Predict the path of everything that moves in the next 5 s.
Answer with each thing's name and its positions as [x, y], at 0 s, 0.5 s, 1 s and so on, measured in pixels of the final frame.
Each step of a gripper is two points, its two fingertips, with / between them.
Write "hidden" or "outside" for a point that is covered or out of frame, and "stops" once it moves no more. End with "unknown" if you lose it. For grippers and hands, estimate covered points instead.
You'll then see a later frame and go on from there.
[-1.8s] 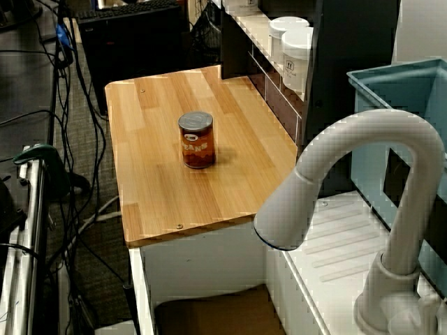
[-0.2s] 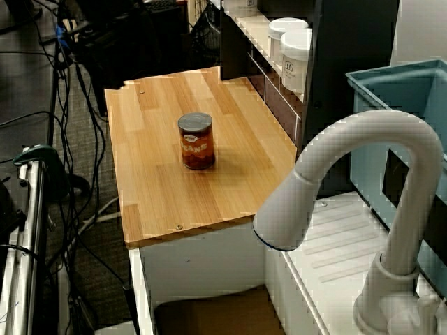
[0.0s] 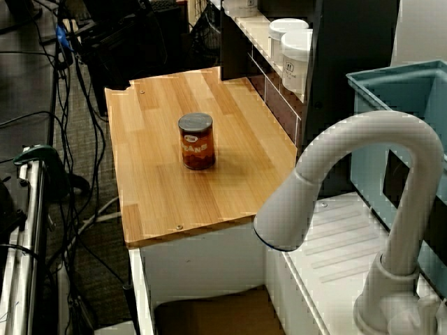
black robot gripper: [122, 88]/[160, 65] [122, 87]/[160, 64] [153, 122]/[189, 96] [176, 151]/[214, 128] [184, 152]/[222, 133] [187, 148]/[223, 131] [182, 137]/[217, 119] [176, 124]/[209, 105] [174, 123]/[207, 104] [177, 140]/[213, 120] [186, 151]/[222, 132]

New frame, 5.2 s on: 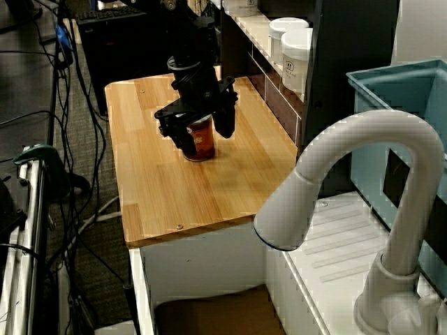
can of beans: [197, 133] [197, 133] [197, 133] [195, 131] [188, 120] [179, 109] [177, 98] [178, 93] stops
black robot gripper: [191, 154]/[226, 136] [191, 158]/[227, 140] [194, 175]/[230, 160] [192, 157]/[226, 143] [181, 145]/[213, 131] [173, 133]/[205, 121] [171, 121]/[202, 110] [172, 112]/[203, 102] [171, 105]/[202, 97] [167, 90]/[193, 81] [163, 74]/[184, 65]

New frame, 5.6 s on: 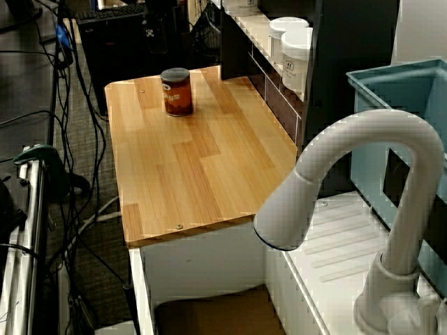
can of beans: [177, 92] [177, 92] [177, 92] [177, 96] [177, 101] [178, 104] [178, 106] [179, 108] [180, 109] [177, 114] [177, 119]
black robot gripper: [158, 56]/[172, 46] [156, 59]/[169, 49] [160, 67]/[171, 56] [166, 80]/[175, 67] [168, 91]/[175, 77] [168, 88]/[177, 75] [169, 86]/[179, 73] [170, 84]/[181, 71] [176, 85]/[186, 74] [180, 95]/[190, 84] [176, 98]/[188, 86]

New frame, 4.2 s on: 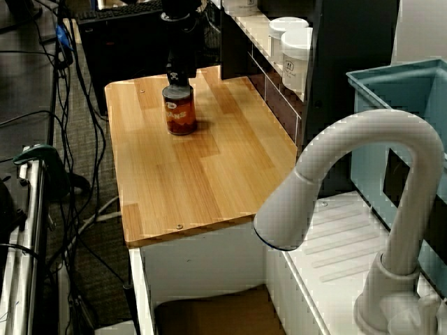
can of beans: [180, 109] [176, 116] [177, 121] [178, 126] [178, 127] [178, 127] [180, 128] [182, 131] [187, 137] [196, 146] [200, 156]
black robot gripper: [180, 87]/[189, 76] [179, 98]/[190, 86] [174, 98]/[187, 85] [169, 98]/[184, 85] [165, 103]/[187, 91] [161, 109]/[191, 100] [159, 114]/[193, 105] [160, 124]/[193, 112] [163, 134]/[195, 121] [172, 144]/[202, 130] [173, 153]/[205, 139]

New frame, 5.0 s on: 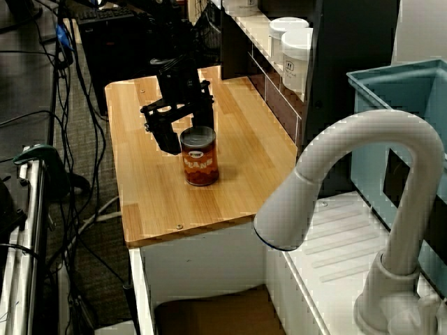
can of beans: [200, 156] [201, 156] [201, 156] [201, 156] [201, 156] [201, 156] [197, 153] [188, 148] [178, 140] [174, 127] [173, 114]
black robot gripper: [173, 153]/[205, 139] [173, 139]/[205, 124] [172, 127]/[204, 112] [171, 123]/[203, 109] [180, 140]/[213, 124] [192, 161]/[225, 142] [195, 170]/[227, 150] [182, 160]/[216, 144] [170, 149]/[204, 137] [162, 133]/[197, 121] [161, 114]/[196, 103]

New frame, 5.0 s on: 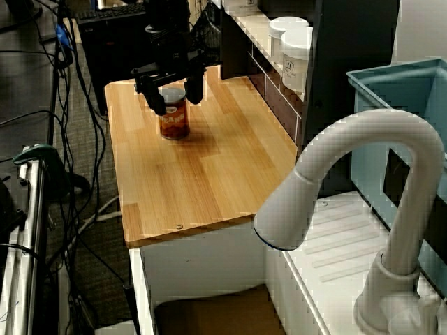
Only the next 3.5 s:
can of beans: [173, 114] [180, 105] [173, 103] [172, 103] [171, 103] [171, 103] [172, 106] [175, 113]
black robot gripper: [161, 114]/[196, 103] [170, 103]/[202, 93] [163, 99]/[195, 91] [148, 77]/[176, 67] [142, 65]/[165, 53] [151, 69]/[166, 57] [163, 81]/[173, 69] [168, 91]/[176, 78]

